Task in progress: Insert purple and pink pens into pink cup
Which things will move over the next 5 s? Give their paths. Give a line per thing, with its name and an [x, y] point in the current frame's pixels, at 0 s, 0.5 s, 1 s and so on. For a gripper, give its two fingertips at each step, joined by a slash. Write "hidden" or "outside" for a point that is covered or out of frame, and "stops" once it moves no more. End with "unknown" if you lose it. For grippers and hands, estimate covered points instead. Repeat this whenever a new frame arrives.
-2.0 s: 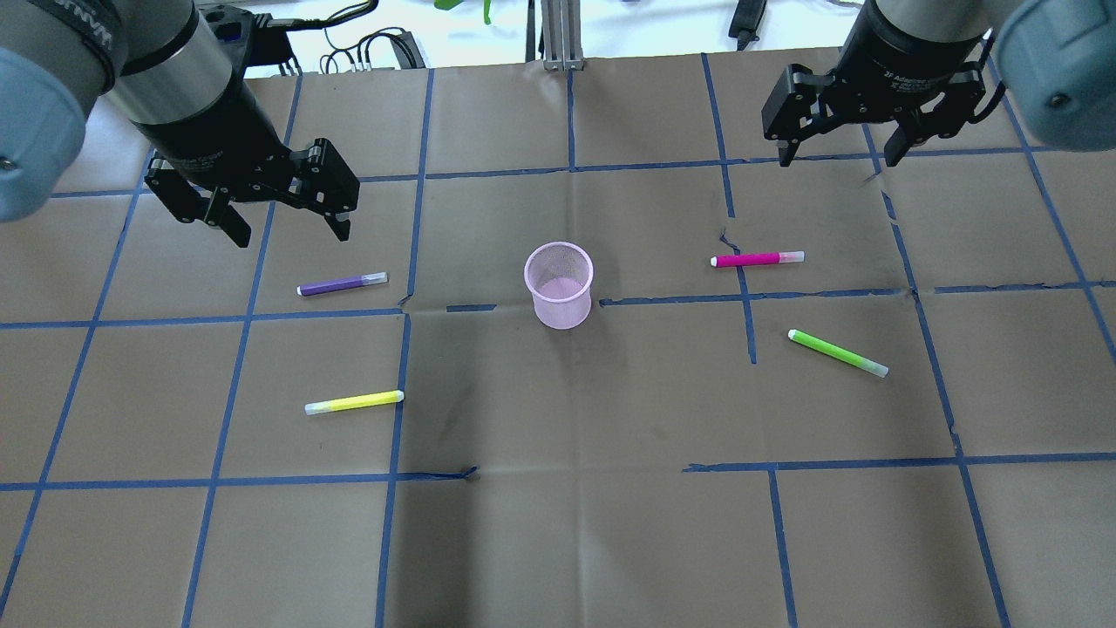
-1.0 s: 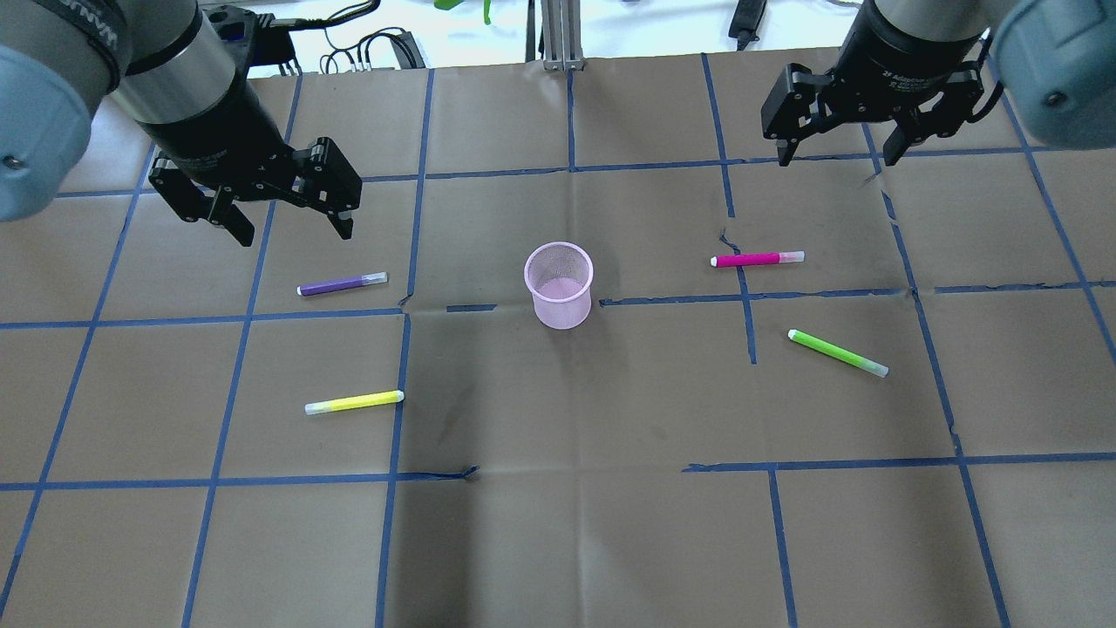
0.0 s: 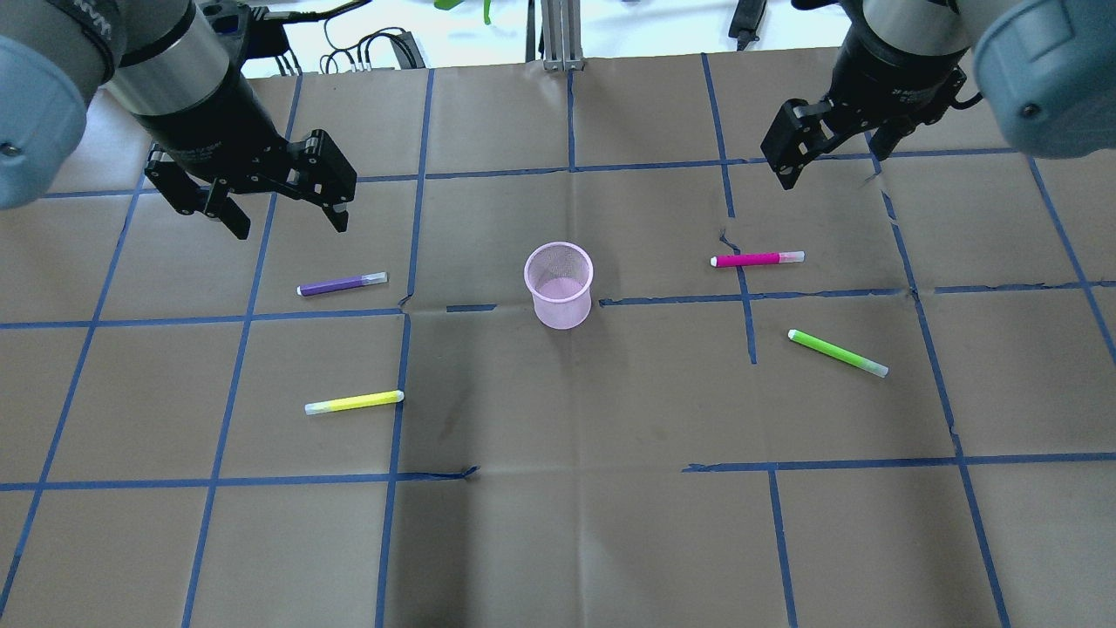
robot's left gripper: [253, 233]/[342, 226] [246, 227]/[335, 220] [242, 224]/[331, 216] [205, 209]/[289, 202] [203, 183]/[279, 188] [224, 168]/[289, 188] [227, 168]/[290, 189] [222, 168]/[292, 180] [227, 168]/[294, 183] [266, 164]/[307, 198] [295, 172]/[317, 214]
robot's right gripper: [788, 179]/[874, 154] [785, 182]/[847, 132] [784, 222]/[827, 165] [797, 255]/[816, 193] [789, 262]/[796, 203] [766, 255]/[768, 199] [762, 261]/[755, 207] [760, 271]/[749, 220] stops

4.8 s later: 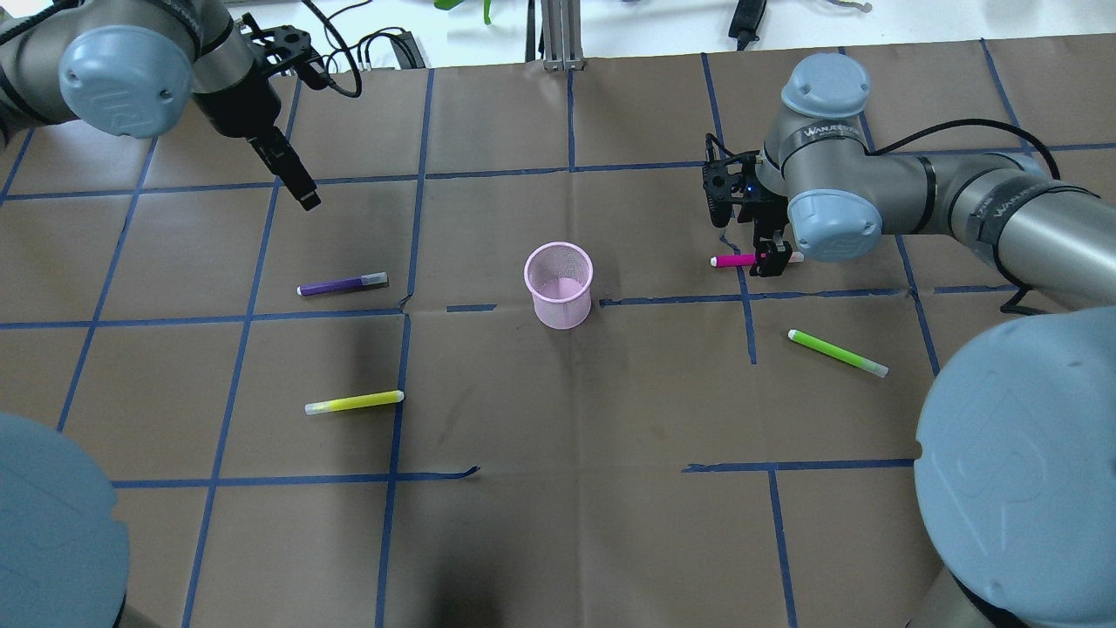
robot's left gripper: [282, 166]/[312, 206] [313, 179]/[329, 224] [334, 208]/[346, 256] [338, 224]/[345, 273] [346, 245]/[347, 293] [340, 263]/[340, 313] [331, 269]/[328, 319] [332, 274]/[329, 324] [329, 270]/[327, 320] [331, 272]/[329, 318] [331, 279]/[330, 309]
robot's right gripper: [758, 271]/[747, 221] [756, 270]/[747, 229] [754, 264]/[748, 239] [753, 262]/[749, 244] [755, 257]/[753, 247] [755, 251]/[754, 245] [754, 240]/[754, 239] [754, 262]/[747, 224] [754, 265]/[745, 221] [752, 262]/[746, 234] [750, 255]/[748, 242]

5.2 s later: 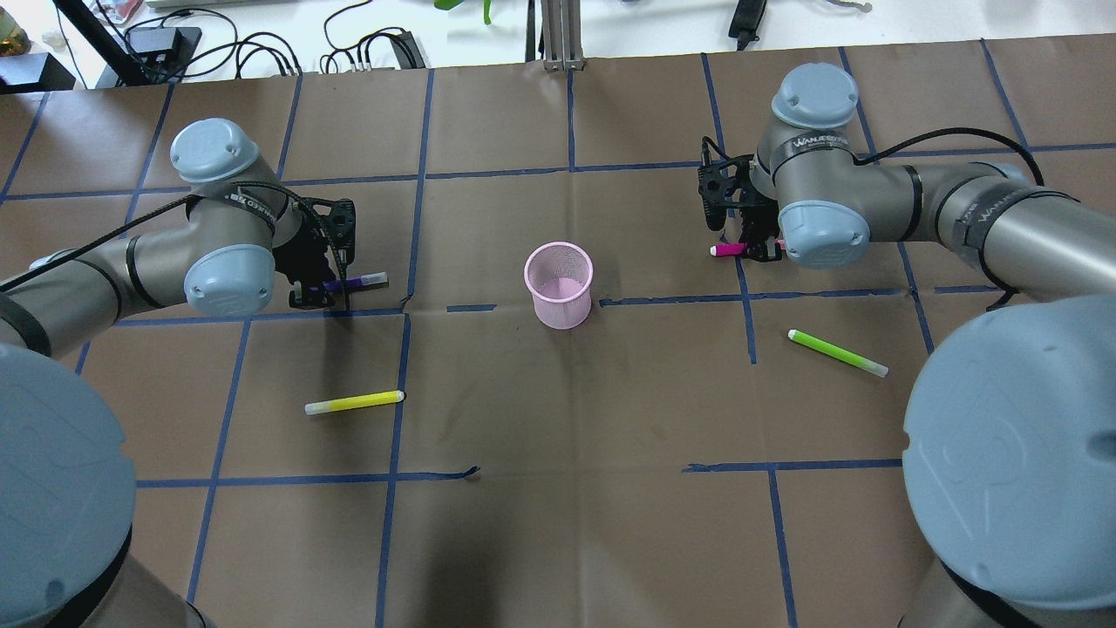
purple pen: [342, 284] [342, 289] [332, 279] [306, 263] [277, 228] [255, 198] stops
pink pen: [755, 248] [750, 234] [721, 203] [661, 169] [606, 157] [559, 161] [532, 210] [514, 251] [521, 268] [531, 278] [544, 281]
robot's left gripper: [330, 279]/[329, 306] [328, 286]/[328, 297] [319, 278]/[319, 287] [289, 262]/[290, 272] [252, 229]/[253, 239] [236, 199]/[237, 209] [240, 194]/[241, 204] [240, 201]/[241, 211] stops
robot's right gripper: [750, 253]/[748, 243] [746, 242]/[744, 232] [716, 210]/[714, 200] [653, 173]/[653, 160] [586, 157]/[587, 144] [552, 160]/[554, 147] [523, 221]/[524, 209] [503, 256]/[504, 244] [510, 274]/[511, 263] [525, 269]/[526, 258] [528, 271]/[532, 253]

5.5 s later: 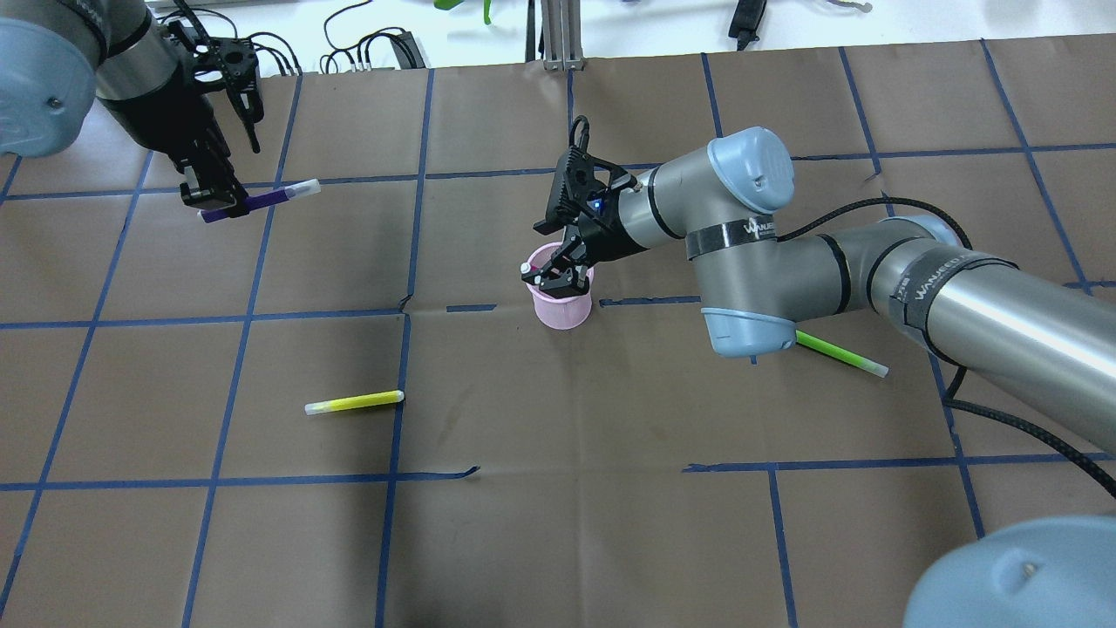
purple pen: [260, 201] [279, 199] [299, 198] hidden hidden hidden [424, 188] [424, 188] [430, 186] [440, 183] [460, 174]
robot's left gripper: [241, 204]/[242, 214] [242, 204]/[243, 215] [270, 200]/[271, 211] [326, 190]/[326, 202] [387, 182]/[385, 194] [402, 186]/[397, 199] [409, 180]/[401, 192] [418, 173]/[410, 184] [435, 172]/[428, 183] [441, 172]/[434, 182] [464, 161]/[454, 170]
robot's right gripper: [531, 272]/[543, 225] [589, 233]/[612, 181] [706, 216]/[759, 173] [757, 206]/[838, 186] [775, 211]/[866, 204] [786, 198]/[884, 198] [793, 207]/[891, 209] stops

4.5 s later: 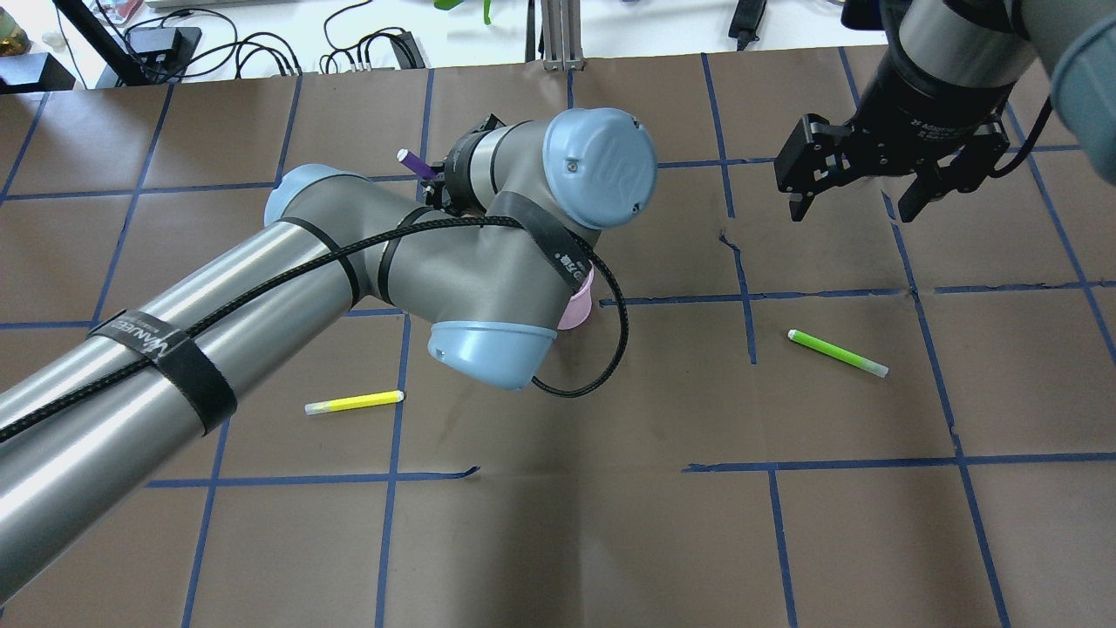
purple pen: [439, 183] [459, 174] [475, 168] [477, 154] [485, 158] [496, 170] [527, 206] [532, 221] [538, 232] hidden hidden
robot's left gripper: [441, 172]/[433, 183] [463, 161]/[454, 170] [480, 162]/[470, 170] [475, 138]/[465, 146] [481, 142]/[470, 150] [504, 173]/[494, 180] [529, 199]/[519, 206] [530, 214]/[521, 220] [536, 224]/[527, 230] [544, 223]/[533, 230] [561, 210]/[521, 236]
robot's right gripper: [798, 211]/[897, 213] [798, 211]/[898, 214] [811, 208]/[910, 212] [883, 202]/[983, 216] [901, 200]/[1001, 217] [900, 201]/[1000, 219] [893, 211]/[992, 229] stops

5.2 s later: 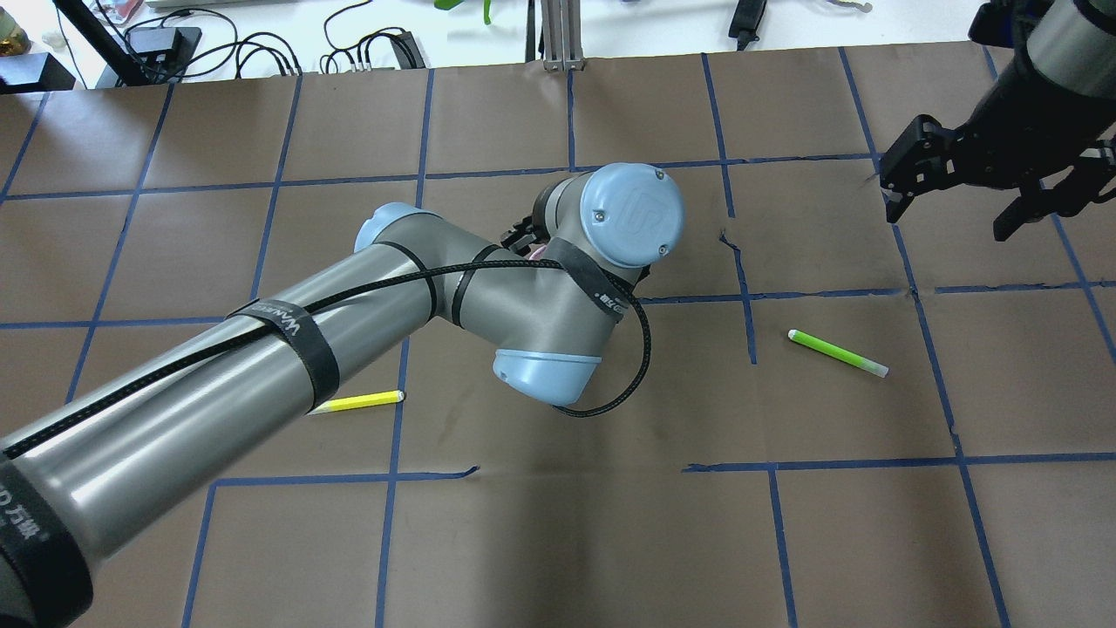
robot's left gripper: [558, 203]/[518, 230] [514, 162]/[478, 191] [403, 134]/[376, 184] [297, 137]/[305, 225] [252, 165]/[309, 233] [268, 209]/[349, 237] [252, 273]/[336, 274] [220, 326]/[310, 320] [209, 267]/[300, 260] [240, 232]/[331, 231] [252, 228]/[341, 232]
robot's right gripper: [894, 214]/[993, 231] [883, 201]/[984, 216] [817, 195]/[917, 200] [793, 177]/[889, 176] [790, 169]/[884, 167] stops

